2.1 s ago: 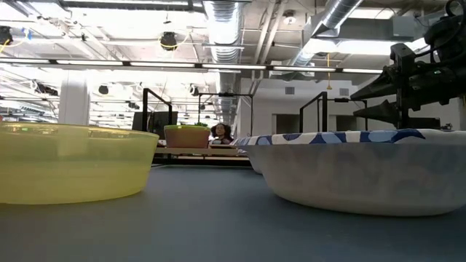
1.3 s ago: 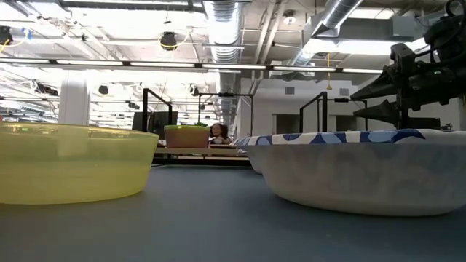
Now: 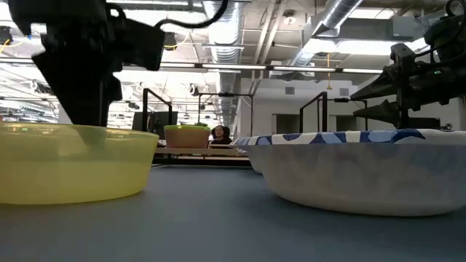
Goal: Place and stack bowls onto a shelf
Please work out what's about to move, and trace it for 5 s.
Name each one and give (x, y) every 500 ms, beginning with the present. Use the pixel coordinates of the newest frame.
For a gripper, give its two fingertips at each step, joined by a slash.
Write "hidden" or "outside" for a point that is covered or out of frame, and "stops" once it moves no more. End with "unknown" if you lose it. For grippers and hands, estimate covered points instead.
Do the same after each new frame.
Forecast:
yellow plastic bowl: (60, 163) (67, 162) (138, 161) (170, 123) (218, 66) (226, 71) (215, 80) (204, 90) (193, 99) (190, 109) (188, 118)
robot's left gripper: (97, 149)/(91, 143) (102, 163)/(101, 163) (136, 162)/(136, 162) (165, 131)/(165, 131) (213, 80)/(213, 80) (217, 75)/(217, 75) (198, 86)/(198, 86) (191, 96)/(191, 96) (188, 101)/(188, 101) (183, 111)/(183, 111) (185, 120)/(185, 120)
robot's right gripper: (355, 99)/(357, 114) (355, 98)/(357, 114) (355, 98)/(357, 114) (354, 98)/(357, 114) (354, 98)/(357, 114) (354, 98)/(357, 114) (353, 98)/(357, 114) (353, 105)/(357, 120) (353, 109)/(358, 124) stops

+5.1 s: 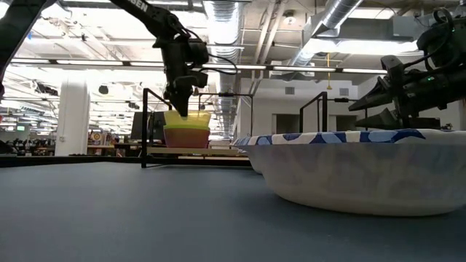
yellow plastic bowl: (187, 120) (187, 126) (187, 131) stops
robot's left gripper: (185, 119)/(186, 119) (185, 119)/(187, 119) (193, 100)/(193, 100) (181, 68)/(181, 68) outside outside (53, 34)/outside (25, 103)/outside outside outside (9, 146)/(9, 146)

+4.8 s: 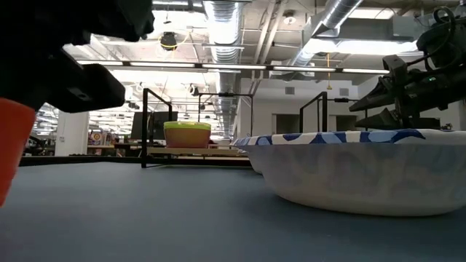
orange plastic bowl: (0, 151) (55, 89) (188, 66) (219, 64) (203, 88) (187, 113) (187, 116) (188, 117) (189, 119) (189, 121) (189, 125)
robot's left gripper: outside (78, 114)/(78, 114) (191, 83)/(191, 83) (211, 64)/(211, 64) (198, 93)/(198, 93) (188, 114)/(188, 114) (188, 115)/(188, 115) (190, 115)/(190, 115) (201, 101)/(202, 100) (196, 106)/(197, 106) (192, 122)/(192, 122)

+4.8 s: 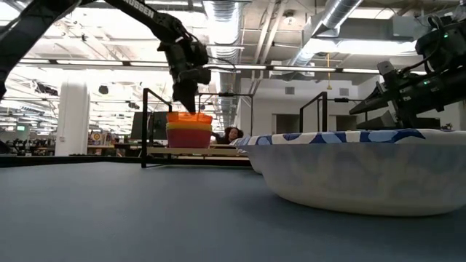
white paper bowl with blue pattern: (287, 157) (287, 157) (287, 157) (287, 157) (287, 157) (285, 157) (282, 149) (275, 129) (272, 90) (258, 124) (259, 134)
robot's left gripper: (194, 114)/(194, 114) (202, 107)/(202, 107) (245, 73)/(243, 69) (256, 99)/(247, 95) (263, 140)/(253, 141) (266, 158)/(258, 164) (262, 161)/(262, 161) (258, 125)/(258, 125) (265, 85)/(265, 85) (254, 119)/(254, 119) (251, 133)/(251, 134)

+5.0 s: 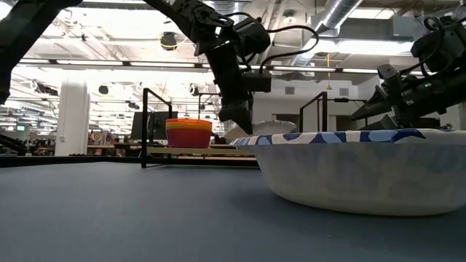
robot's left gripper: (251, 133)/(251, 134) (249, 129)/(247, 134) (260, 103)/(258, 109) (256, 91)/(256, 97) (258, 86)/(259, 93) (260, 82)/(260, 89) (271, 86)/(271, 88) (264, 88)/(266, 92) (240, 65)/(241, 70) (245, 56)/(247, 56) (287, 63)/(285, 67)
robot's right gripper: (353, 119)/(359, 132) (353, 119)/(359, 132) (353, 117)/(359, 129) (362, 107)/(362, 107) (373, 149)/(373, 149) (322, 127)/(322, 128) (350, 92)/(351, 93) (364, 134)/(365, 134) (307, 134)/(307, 135) (333, 77)/(333, 78) (360, 39)/(360, 40)

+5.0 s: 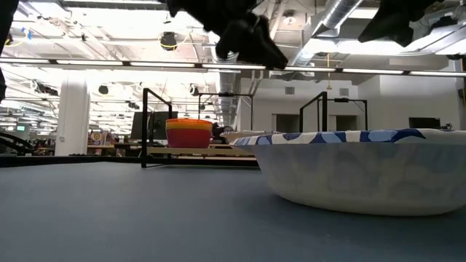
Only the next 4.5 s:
white paper bowl with blue pattern: hidden hidden hidden hidden (355, 140) (353, 106) (337, 68) (276, 69) (257, 118) (257, 124)
robot's left gripper: (287, 63)/(285, 67) (301, 101)/(295, 109) (310, 136)/(301, 147) (318, 153)/(309, 166) (314, 155)/(314, 155) (328, 121)/(328, 121) (316, 52)/(316, 52) (259, 70)/(259, 70) (243, 120)/(243, 120) (243, 123)/(243, 123)
robot's right gripper: (360, 39)/(360, 40) (362, 42)/(362, 43) (366, 48)/(367, 49) (367, 48)/(367, 49) (366, 48)/(366, 49) (364, 49)/(365, 50) (368, 56)/(368, 56) (372, 55)/(373, 56) stops

